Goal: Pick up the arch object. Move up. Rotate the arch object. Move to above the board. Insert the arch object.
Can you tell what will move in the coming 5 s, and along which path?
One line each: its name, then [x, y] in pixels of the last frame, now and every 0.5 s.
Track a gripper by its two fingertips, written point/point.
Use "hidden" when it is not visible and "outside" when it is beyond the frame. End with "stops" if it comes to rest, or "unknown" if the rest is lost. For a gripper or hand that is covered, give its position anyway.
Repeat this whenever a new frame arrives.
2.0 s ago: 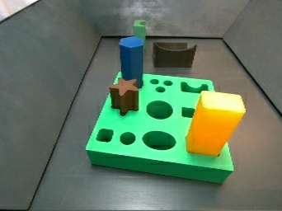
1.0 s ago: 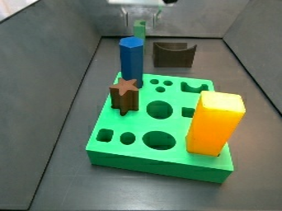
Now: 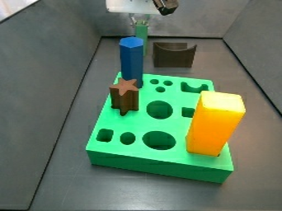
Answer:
green arch peg: [141, 38] [143, 37] [144, 26] [136, 18] [128, 9] [125, 6] [124, 10] [125, 22] [125, 37] [126, 46] [126, 48]
gripper: [146, 35]/[135, 34] [147, 34]/[137, 34] [148, 24]/[137, 24] [143, 15]/[130, 14] outside outside outside [130, 18]/[116, 17] [130, 37]/[118, 37] [131, 45]/[119, 45] [139, 43]/[112, 42]

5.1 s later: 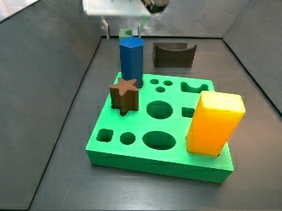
green arch peg: [126, 48] [126, 48] [126, 48] [126, 48] [126, 48] [126, 48] [126, 48] [126, 48] [125, 45] [122, 35] [117, 19]
gripper: [139, 39]/[112, 39] [138, 22]/[109, 22] [137, 23]/[110, 20] [134, 25]/[113, 19] [130, 26]/[117, 18] [126, 26]/[121, 17] [122, 27]/[124, 18] [123, 42]/[124, 32] [124, 50]/[124, 45] [119, 36]/[119, 31] [113, 16]/[114, 12]

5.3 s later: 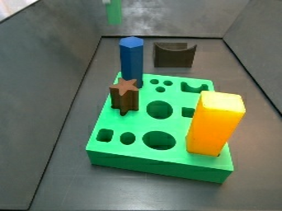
green arch peg: [114, 10] hidden hidden hidden hidden hidden hidden hidden [157, 10] [173, 25] [187, 42]
gripper: [109, 1]/outside outside outside outside outside outside outside outside outside [186, 28]/[163, 26] [197, 53]/[176, 52]

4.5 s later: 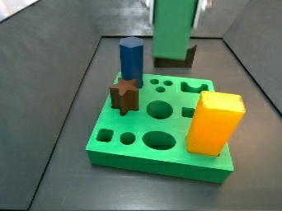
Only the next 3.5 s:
green arch peg: [173, 25] [187, 42] [195, 51] [200, 60] [203, 67] [198, 69] [193, 77] [192, 84]
blue hexagonal peg: [132, 63] [132, 63] [132, 63] [132, 63] [132, 63] [128, 63] [124, 64] [123, 65]
brown star peg: [124, 96] [124, 96] [124, 96] [124, 96] [124, 96] [120, 96] [117, 98] [117, 100]
yellow rectangular peg: [214, 123] [214, 123] [214, 123] [214, 123] [214, 123] [209, 123] [208, 123] [211, 123]
gripper: [186, 28]/[163, 26] [197, 53]/[176, 52] [206, 57]/[185, 56] [207, 70]/[188, 68] [214, 73]/[195, 71] [204, 74]/[185, 71] [201, 82]/[183, 81] [199, 90]/[183, 90]

